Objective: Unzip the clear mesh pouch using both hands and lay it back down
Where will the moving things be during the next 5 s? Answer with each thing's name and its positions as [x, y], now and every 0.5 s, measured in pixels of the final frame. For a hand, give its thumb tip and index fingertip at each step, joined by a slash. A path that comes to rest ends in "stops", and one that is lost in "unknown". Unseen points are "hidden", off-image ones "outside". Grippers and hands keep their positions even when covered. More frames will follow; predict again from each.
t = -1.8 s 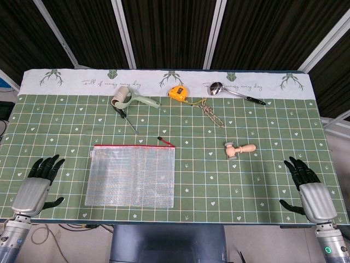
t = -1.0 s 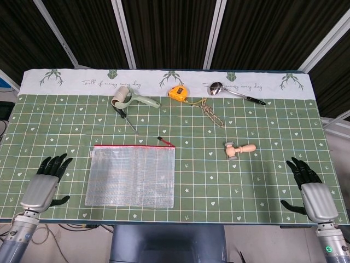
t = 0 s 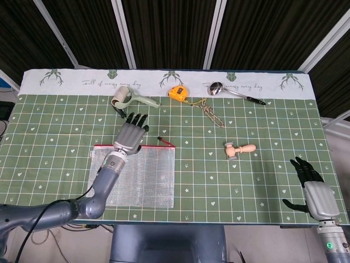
clear mesh pouch with red zipper: [132, 176] [132, 176] [132, 176] [132, 176] [132, 176] [137, 174] [150, 169] [158, 166] [162, 165] [164, 164] [165, 164]
left robot hand: [141, 146]/[148, 128] [154, 143]/[161, 130] [162, 140]/[170, 132] [164, 139]/[170, 135] [164, 140]/[168, 137] [172, 138]/[176, 136] [186, 136]/[190, 134] [194, 135]/[198, 132] [198, 135]/[202, 132] [200, 134]/[204, 131] [201, 134]/[205, 131]
right robot hand: [283, 200]/[290, 160] [284, 200]/[292, 160] [284, 199]/[294, 159] [285, 199]/[296, 159] [285, 199]/[296, 159] [284, 201]/[294, 161] [275, 194]/[287, 159] [254, 175]/[263, 152] [228, 156]/[234, 144] [212, 148]/[216, 140] [205, 146]/[208, 139]

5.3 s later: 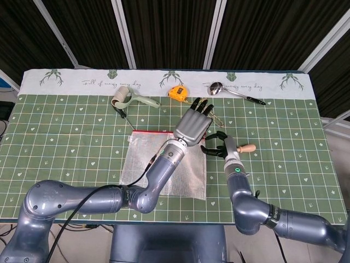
clear mesh pouch with red zipper: [166, 164] [166, 163] [166, 163] [166, 163] [166, 163] [167, 162] [170, 161] [175, 160] [180, 156] [181, 150] [178, 142]
left robot hand: [201, 134]/[205, 131] [200, 133]/[204, 130] [199, 133]/[203, 130] [199, 133]/[203, 130] [197, 132]/[202, 130] [192, 132]/[196, 129] [184, 131]/[188, 128] [176, 131]/[179, 128] [161, 129]/[165, 126] [142, 123]/[145, 120] [121, 116]/[124, 113]
right robot hand: [201, 145]/[205, 139] [199, 142]/[203, 137] [199, 141]/[202, 136] [200, 139]/[203, 136] [199, 139]/[202, 135] [199, 137]/[203, 134] [200, 135]/[204, 131] [202, 131]/[206, 128] [208, 127]/[212, 123] [215, 124]/[219, 121] [221, 123]/[225, 120]

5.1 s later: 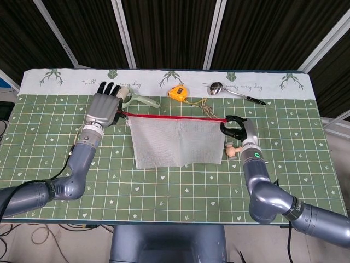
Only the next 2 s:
clear mesh pouch with red zipper: [178, 141] [179, 139] [176, 149] stops
left robot hand: [116, 115]/[120, 111] [111, 113]/[114, 108] [109, 121]/[114, 91] [99, 143]/[103, 106] [61, 184]/[61, 144]
right robot hand: [222, 123]/[226, 119] [224, 123]/[228, 119] [218, 133]/[237, 111] [232, 155]/[247, 119] [269, 187]/[274, 147]

